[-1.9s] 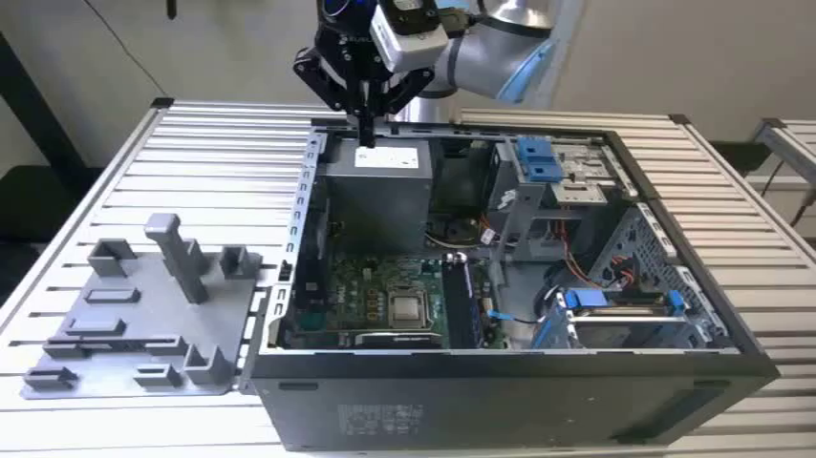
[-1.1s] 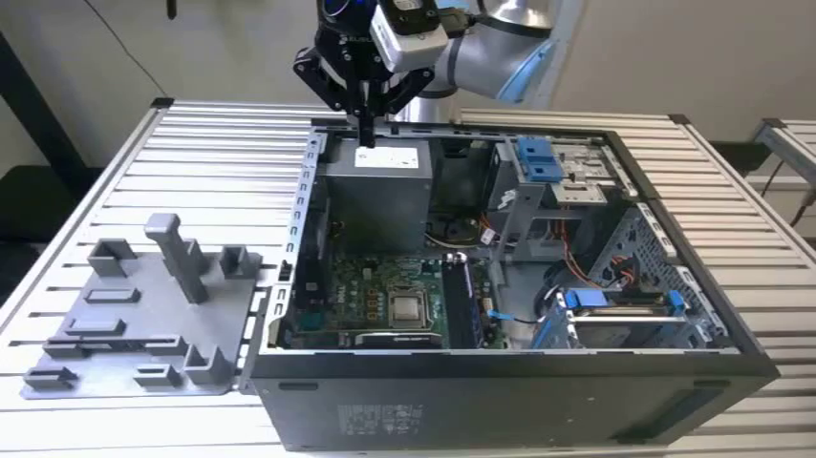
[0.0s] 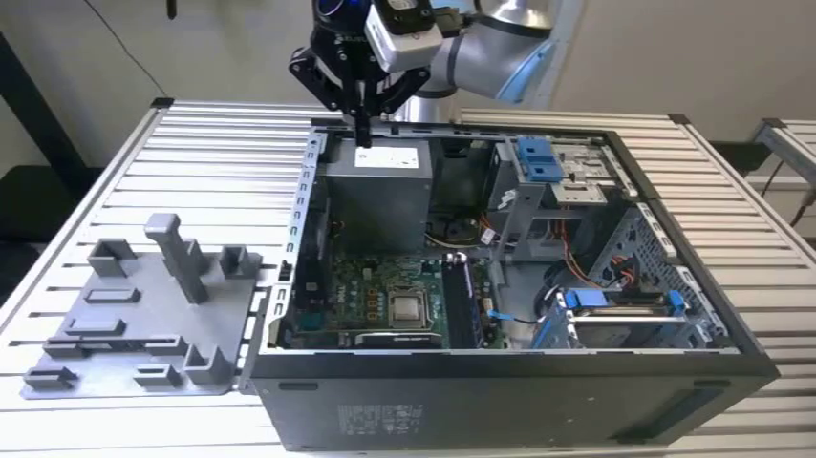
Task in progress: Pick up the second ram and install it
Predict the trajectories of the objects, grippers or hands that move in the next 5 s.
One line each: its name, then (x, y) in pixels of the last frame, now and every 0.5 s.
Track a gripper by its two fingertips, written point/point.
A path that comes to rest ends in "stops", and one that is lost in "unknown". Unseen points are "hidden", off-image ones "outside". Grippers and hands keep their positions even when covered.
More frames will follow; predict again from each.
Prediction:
gripper: (360, 122)/(360, 122) (352, 123)/(351, 123) (346, 123)/(345, 123) (341, 123)/(340, 123) (334, 124)/(333, 124) (331, 124)/(331, 124) (331, 124)/(330, 124) (331, 124)/(330, 124) (326, 124)/(325, 124) (314, 125)/(313, 125) (301, 125)/(300, 125)

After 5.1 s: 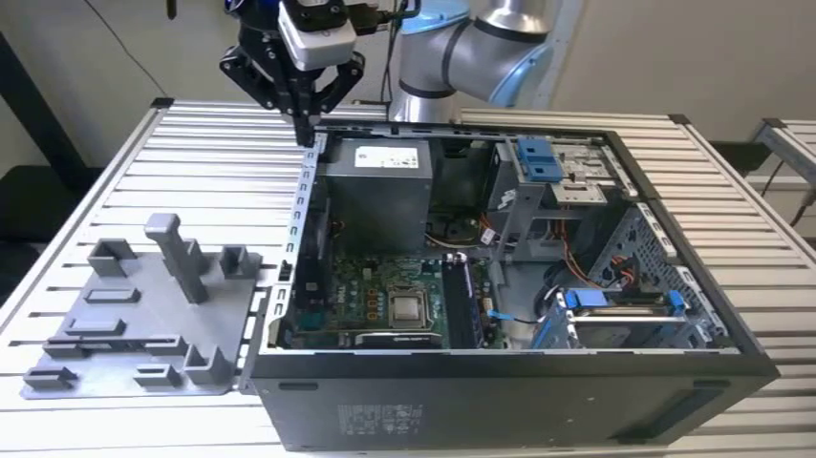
gripper: (299, 125)/(298, 125) (287, 126)/(287, 126) (275, 127)/(274, 127) (262, 127)/(261, 127) (248, 128)/(248, 128) (234, 129)/(233, 129) (221, 129)/(220, 129) (208, 130)/(207, 130) (195, 131)/(195, 131) (183, 131)/(182, 131) (170, 132)/(169, 132)

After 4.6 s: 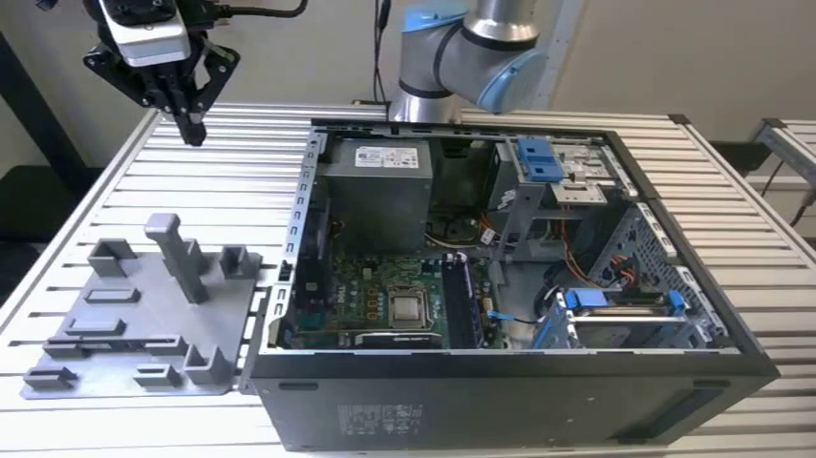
gripper: (180, 132)/(179, 132) (167, 132)/(166, 132) (151, 133)/(150, 133) (135, 134)/(134, 134) (120, 135)/(119, 135) (105, 135)/(104, 135) (90, 136)/(89, 136) (77, 137)/(76, 137) (76, 137)/(76, 137) (75, 140)/(74, 140) (69, 153)/(68, 153)

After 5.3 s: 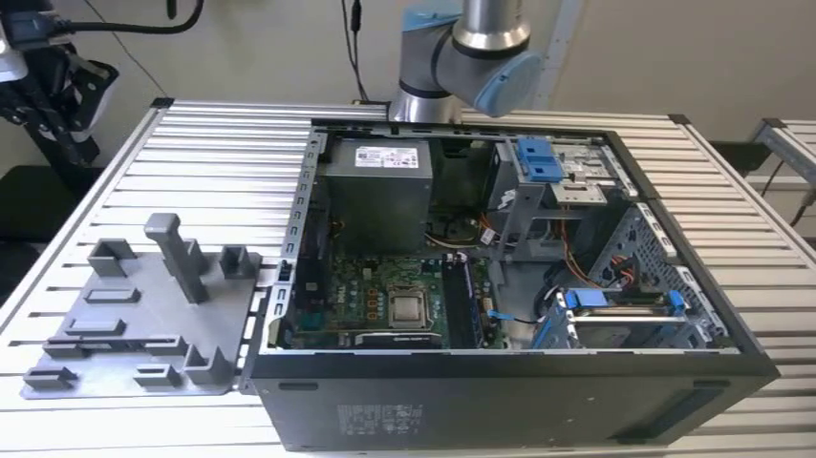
gripper: (65, 161)/(64, 161) (60, 174)/(59, 174) (55, 188)/(54, 188) (48, 203)/(48, 203) (41, 221)/(40, 221) (34, 238)/(33, 238) stops

